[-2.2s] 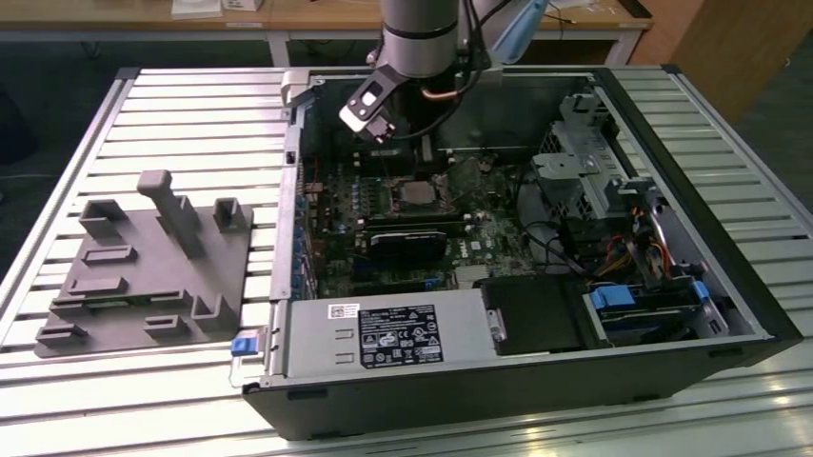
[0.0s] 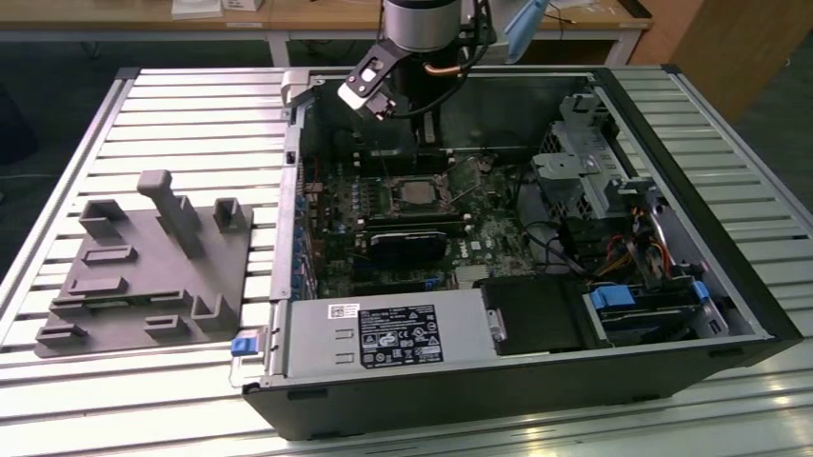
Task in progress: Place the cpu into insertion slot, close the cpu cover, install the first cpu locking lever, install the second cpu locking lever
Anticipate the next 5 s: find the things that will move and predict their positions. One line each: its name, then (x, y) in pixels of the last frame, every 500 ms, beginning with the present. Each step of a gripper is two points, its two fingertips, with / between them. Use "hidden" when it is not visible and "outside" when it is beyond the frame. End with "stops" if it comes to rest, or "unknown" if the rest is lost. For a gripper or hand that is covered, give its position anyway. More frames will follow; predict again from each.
gripper: (424, 169)/(424, 169) (425, 169)/(424, 169) (431, 169)/(431, 168) (442, 168)/(442, 168) (453, 168)/(452, 167) (462, 167)/(462, 167) (473, 167)/(473, 166) (483, 166)/(483, 166) (489, 166)/(489, 166) (489, 170)/(489, 169) (488, 174)/(488, 174)

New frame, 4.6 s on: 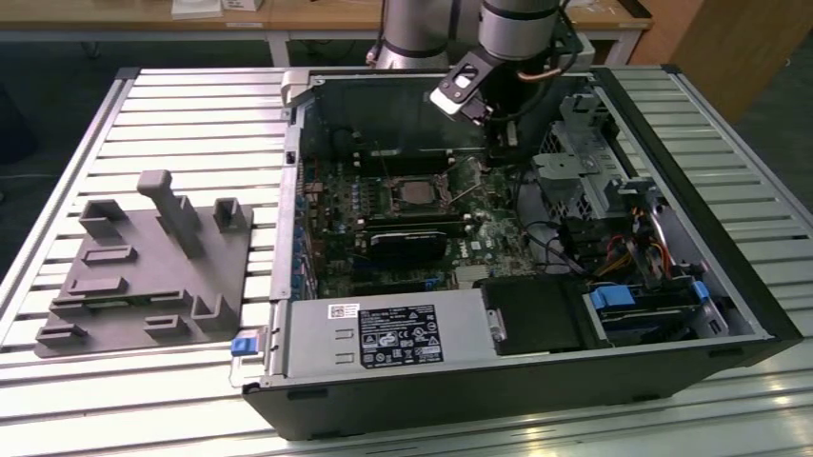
metal CPU socket cover: (462, 179) (462, 179) (462, 179) (462, 179) (460, 177) (458, 176) (455, 174) (448, 173) (441, 174) (432, 179) (422, 183)
gripper: (489, 170)/(489, 170) (488, 175)/(488, 174) (487, 177)/(487, 177) (487, 178)/(487, 177) (481, 179)/(481, 178) (472, 179)/(472, 179) (469, 179)/(469, 179) (465, 179)/(465, 179) (452, 180)/(452, 180) (441, 180)/(441, 180) (439, 181)/(439, 181)

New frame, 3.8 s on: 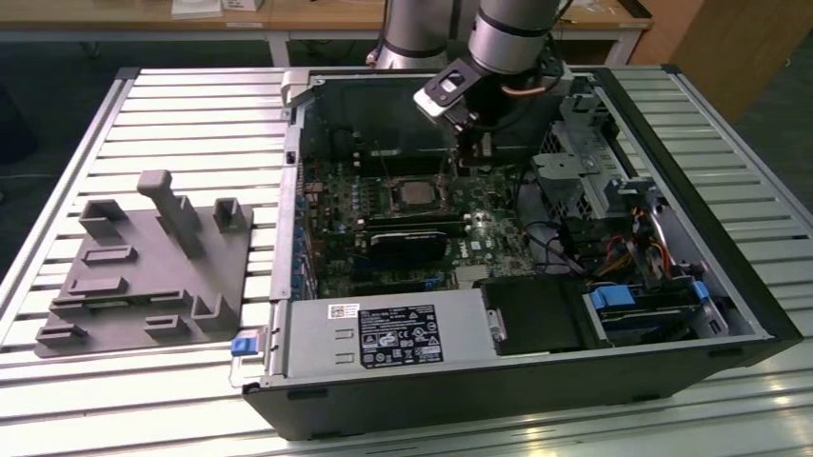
metal CPU socket cover: (445, 173) (435, 177) (426, 181) (420, 185) (419, 187) stops
gripper: (458, 180)/(458, 179) (445, 180)/(445, 180) (439, 181)/(439, 180) (439, 181)/(439, 181) (431, 183)/(431, 182) (428, 185)/(428, 184) (425, 187)/(425, 187) stops

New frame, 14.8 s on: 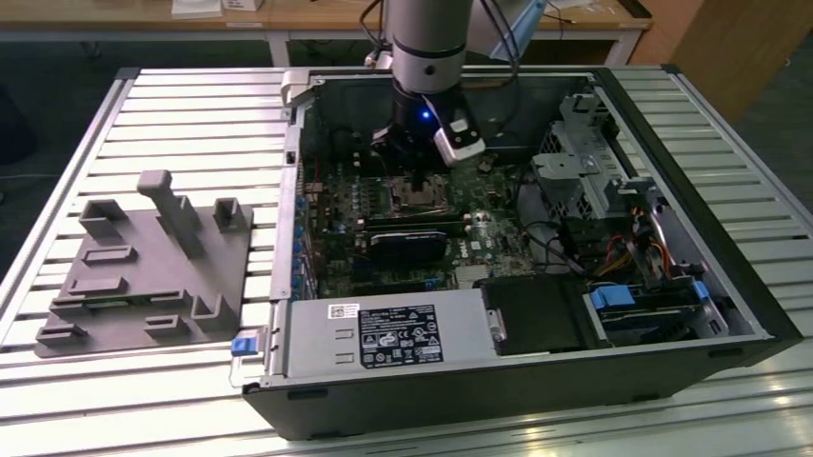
gripper: (417, 191)/(417, 191) (414, 191)/(413, 191) (410, 192)/(409, 192) (407, 194)/(407, 194) (406, 195)/(405, 195) (403, 196)/(402, 196) stops

